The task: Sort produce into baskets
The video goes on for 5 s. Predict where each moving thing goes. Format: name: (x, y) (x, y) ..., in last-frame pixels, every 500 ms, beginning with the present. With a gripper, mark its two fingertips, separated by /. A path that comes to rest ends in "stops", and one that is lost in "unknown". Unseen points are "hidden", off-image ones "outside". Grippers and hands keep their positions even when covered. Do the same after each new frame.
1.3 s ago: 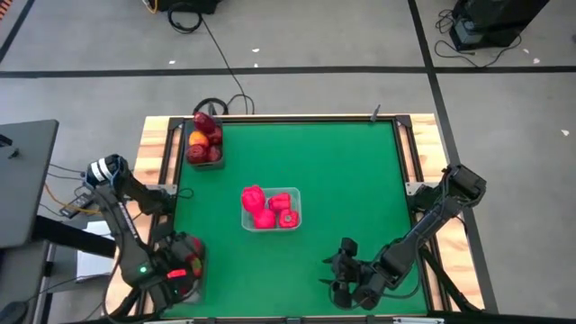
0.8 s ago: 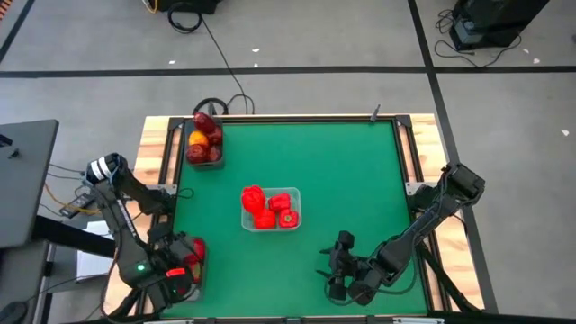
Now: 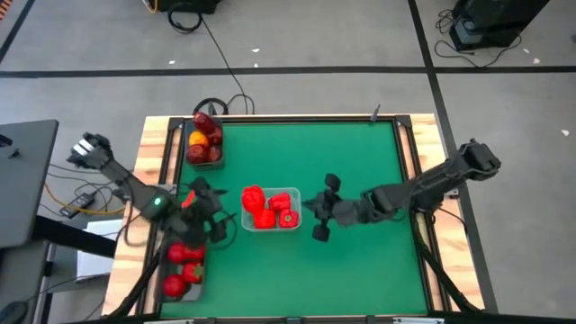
robot's left gripper: (227, 193)/(235, 214) (238, 170)/(246, 188) (231, 171)/(233, 178) (231, 172)/(234, 179) (222, 169)/(225, 176) (224, 174)/(225, 181) (227, 182)/(227, 190) stops
robot's right gripper: (303, 206)/(303, 203) (312, 171)/(313, 171) (343, 160)/(343, 160) (349, 167)/(349, 167) (354, 169)/(354, 169) (356, 174)/(356, 174) (359, 190)/(359, 190) (358, 180)/(358, 180) (359, 164)/(359, 162) stops

